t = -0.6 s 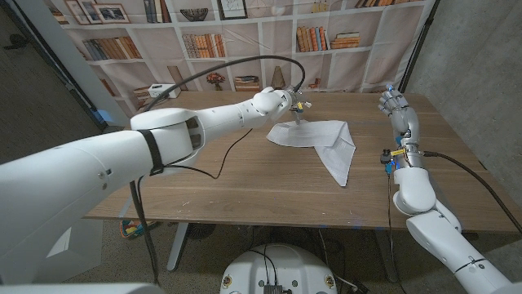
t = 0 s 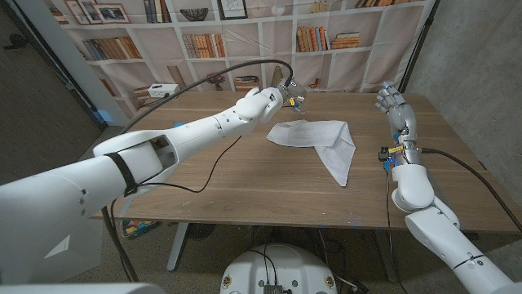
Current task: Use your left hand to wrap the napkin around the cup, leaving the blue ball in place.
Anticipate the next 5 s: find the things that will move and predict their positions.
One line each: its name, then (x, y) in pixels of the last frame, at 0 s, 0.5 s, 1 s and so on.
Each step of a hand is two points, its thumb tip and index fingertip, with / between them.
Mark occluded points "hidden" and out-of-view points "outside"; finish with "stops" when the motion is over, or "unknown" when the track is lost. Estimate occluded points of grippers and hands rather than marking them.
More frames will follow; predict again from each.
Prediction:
left robot hand: (296, 118)/(304, 106) (288, 124)/(298, 111) (279, 130)/(292, 116) (271, 136)/(285, 121) (271, 137)/(285, 124) (272, 138)/(284, 127) (274, 135)/(280, 126) (275, 125)/(277, 117) (280, 112)/(281, 105) (294, 98)/(296, 90) (314, 100)/(317, 92)

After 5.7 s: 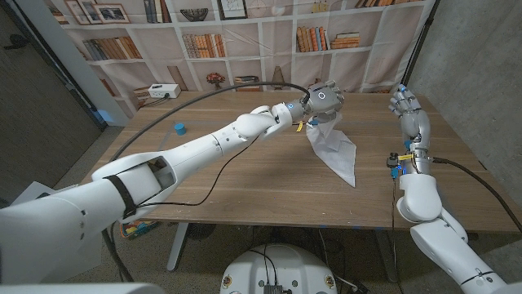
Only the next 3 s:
white cloth napkin: (332, 145) (337, 151) stops
left robot hand: (337, 114)/(342, 105) (341, 131)/(348, 127) (342, 147)/(355, 139) (339, 152)/(364, 129) (340, 126)/(351, 104) (341, 100)/(337, 78) (309, 78)/(299, 65)
right robot hand: (396, 110)/(401, 86) (396, 112)/(402, 88) (396, 111)/(402, 88) (395, 109)/(401, 85) (392, 108)/(398, 84) (389, 106)/(395, 82) (381, 105)/(385, 82)

